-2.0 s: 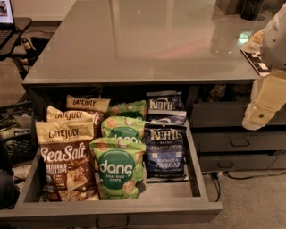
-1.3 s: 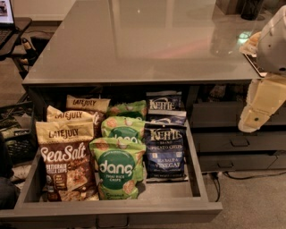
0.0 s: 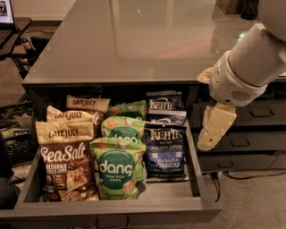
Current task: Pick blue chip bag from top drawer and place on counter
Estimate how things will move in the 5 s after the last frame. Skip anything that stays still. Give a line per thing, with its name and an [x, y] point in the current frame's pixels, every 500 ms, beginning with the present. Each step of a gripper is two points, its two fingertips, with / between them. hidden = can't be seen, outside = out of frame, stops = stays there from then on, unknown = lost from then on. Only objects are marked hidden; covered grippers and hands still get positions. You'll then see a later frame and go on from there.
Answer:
blue Kettle chip bag: [166, 153] [166, 153] [166, 153] [166, 153] [166, 153] [166, 153] [166, 153] [166, 155] [168, 149] [172, 137] [179, 120]
robot gripper: [204, 148]/[199, 79] [185, 149]/[183, 88] [174, 151]/[175, 97] [167, 151]/[170, 105] [162, 147]/[166, 112] [160, 146]/[163, 116] [160, 144]/[162, 121] [163, 136]/[162, 131] [168, 131]/[166, 129] [175, 123]/[173, 119] [184, 106]/[180, 102]

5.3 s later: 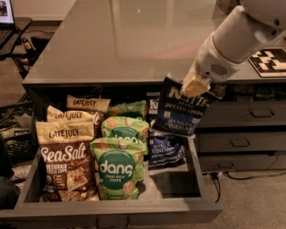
blue Kettle chip bag: [183, 109] [183, 103] [177, 92] [177, 80] [178, 69] [178, 55] [178, 42] [172, 43] [168, 47] [166, 51] [165, 51]
robot gripper: [189, 95]/[185, 90] [188, 89]/[185, 85] [181, 77]/[178, 74] [182, 65]/[179, 62] [183, 53]/[180, 50] [185, 38]/[182, 34] [184, 23]/[181, 20] [175, 24]/[173, 21] [168, 29]/[166, 26] [163, 34]/[162, 31] [163, 34]/[161, 31]

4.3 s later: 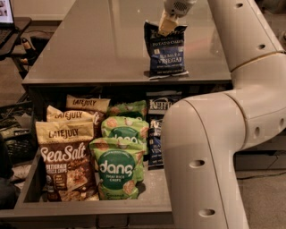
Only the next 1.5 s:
blue Kettle chip bag: [166, 51] [166, 51] [165, 51] [161, 55]
robot gripper: [164, 34]/[162, 31] [163, 34]/[161, 31] [163, 34]/[161, 31] [162, 46]/[162, 25]

